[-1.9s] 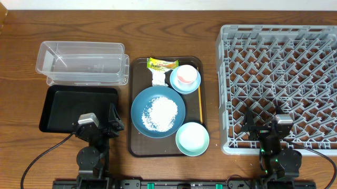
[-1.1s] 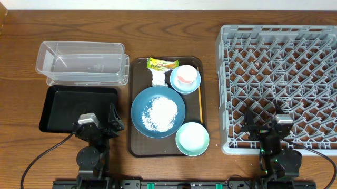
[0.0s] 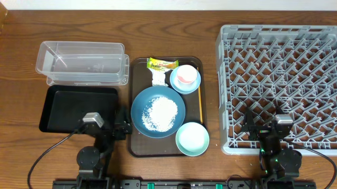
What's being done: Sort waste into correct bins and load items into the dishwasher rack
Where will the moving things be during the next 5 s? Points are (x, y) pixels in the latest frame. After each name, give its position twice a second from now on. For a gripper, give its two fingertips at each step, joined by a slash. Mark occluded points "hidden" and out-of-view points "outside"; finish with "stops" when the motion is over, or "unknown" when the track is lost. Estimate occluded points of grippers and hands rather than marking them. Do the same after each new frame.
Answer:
robot's left gripper: (106, 108)/(127, 107) (134, 115)/(149, 122) (113, 118)/(137, 115) (131, 119)/(156, 120) (115, 115)/(144, 111) (158, 102)/(180, 103) (175, 113)/(192, 116) (177, 112)/(191, 114) (178, 112)/(190, 112) (180, 113)/(191, 114) (181, 115)/(187, 116)

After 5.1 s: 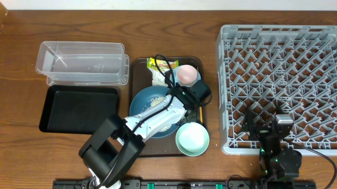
large blue plate: (156, 112) (152, 114) (134, 111) (116, 108) (103, 99) (91, 94) (83, 88) (76, 86) (70, 90) stops
white rice: (160, 114) (155, 116) (137, 117) (118, 117) (106, 108) (93, 104) (82, 103) (80, 110) (80, 115) stops
robot's left gripper: (181, 116)/(187, 116) (181, 115)/(181, 115) (174, 110)/(175, 110) (142, 96)/(143, 96) (126, 80)/(127, 80) (107, 74)/(107, 73) (83, 64)/(83, 64) (68, 69)/(68, 68) (57, 74)/(57, 73) (43, 80)/(43, 80) (53, 77)/(53, 77)

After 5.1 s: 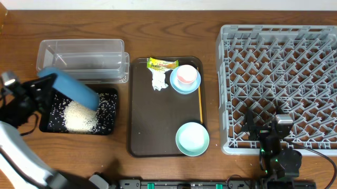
large blue plate: (69, 89) (105, 96) (133, 104) (148, 109) (151, 110) stops
robot's left gripper: (59, 75)/(58, 75) (116, 98)/(116, 98) (170, 103)/(170, 103) (176, 105)/(176, 105) (169, 106)/(183, 107) (161, 75)/(181, 74) (148, 52)/(172, 49) (150, 43)/(173, 37) (146, 57)/(167, 49) (146, 65)/(165, 57) (149, 66)/(163, 61)

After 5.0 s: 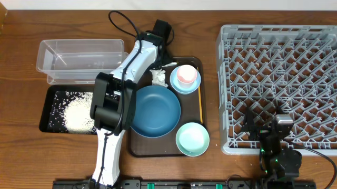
yellow snack wrapper: (164, 64) (166, 63) (163, 61) (152, 57) (131, 47) (103, 47) (96, 62) stops
crumpled white tissue: (159, 78) (159, 77) (157, 74) (152, 69) stops
robot's left gripper: (149, 66)/(163, 61) (155, 61)/(156, 61) (154, 60)/(155, 59) (151, 47)/(152, 47) (124, 28)/(124, 28) (81, 30)/(81, 29) (88, 41)/(103, 24) (139, 44)/(160, 36) (141, 62)/(160, 57) (147, 72)/(164, 68) (151, 75)/(162, 73)

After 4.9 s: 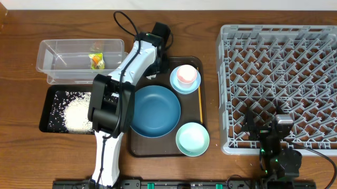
crumpled white tissue: (151, 68) hidden hidden hidden (86, 62) (80, 62) (77, 62) stops
robot's left gripper: (152, 72)/(162, 70) (156, 74)/(158, 74) (156, 53)/(156, 53) (124, 35)/(124, 35) (84, 48)/(97, 34) (77, 47)/(93, 29) (15, 83)/(29, 55) (10, 86)/(23, 58) stops
robot's right gripper: (247, 107)/(275, 106) (247, 107)/(275, 106) (247, 107)/(275, 106) (247, 107)/(275, 106) (247, 107)/(275, 106) (247, 107)/(275, 106) (247, 107)/(275, 106) (246, 106)/(274, 106) (235, 121)/(231, 115) (243, 103)/(248, 103) (204, 112)/(231, 104)

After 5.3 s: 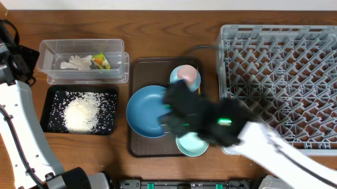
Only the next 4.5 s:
large blue plate: (153, 111) (153, 111) (153, 112) (172, 96) (205, 67) (238, 38) (257, 34) (273, 36) (285, 38) (287, 39)
robot's right gripper: (162, 122)/(189, 106) (137, 128)/(155, 115) (130, 145)/(141, 132) (139, 137)/(139, 137) (129, 120)/(129, 120) (203, 38)/(203, 38) (282, 21)/(282, 21) (282, 33)/(282, 33) (290, 39)/(290, 39) (290, 39)/(290, 39)

